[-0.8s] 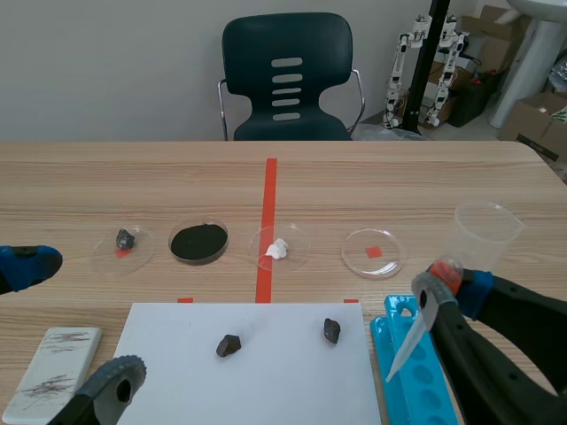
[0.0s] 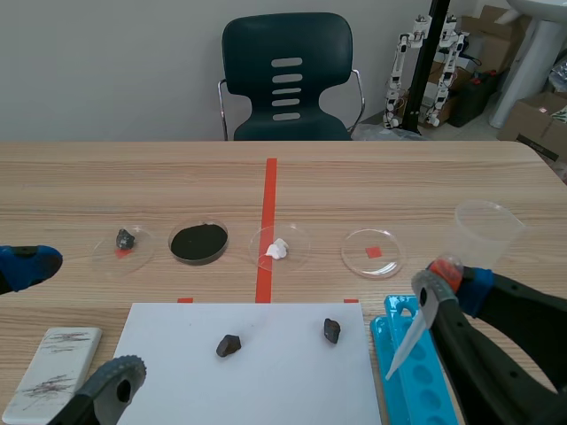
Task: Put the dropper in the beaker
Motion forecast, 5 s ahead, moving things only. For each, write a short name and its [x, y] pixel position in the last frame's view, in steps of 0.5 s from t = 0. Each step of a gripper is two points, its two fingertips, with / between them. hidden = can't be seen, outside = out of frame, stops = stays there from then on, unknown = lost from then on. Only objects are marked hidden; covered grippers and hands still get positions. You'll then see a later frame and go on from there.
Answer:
clear plastic dropper with red band: [423, 310] [477, 241] [560, 211] [552, 169] [533, 136] [506, 150] [499, 169] [487, 183] [475, 198] [465, 210] [466, 214]
robot's right gripper: [430, 285]/[436, 281] [486, 207]/[492, 204] outside outside [533, 116]/[536, 115] [512, 138]/[516, 137] [502, 167]/[505, 166] [495, 176]/[498, 175] [483, 187]/[486, 186] [460, 190]/[512, 181] [462, 181]/[540, 171]

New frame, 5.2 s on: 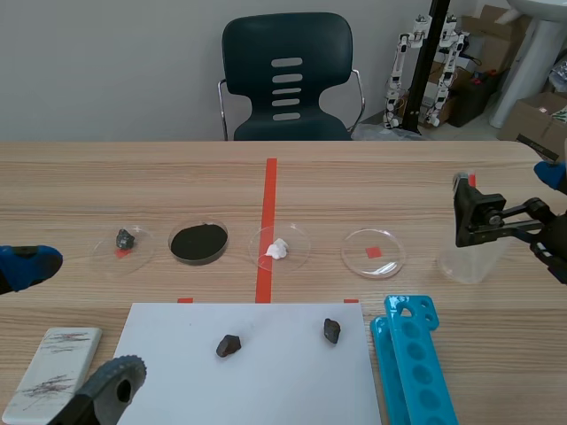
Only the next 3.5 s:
robot's right gripper: [462, 181]/[540, 171] [462, 182]/[539, 172] [462, 182]/[539, 172] [470, 184]/[548, 171] [469, 184]/[548, 171] [469, 187]/[547, 174] [468, 192]/[545, 179] [468, 192]/[545, 179]

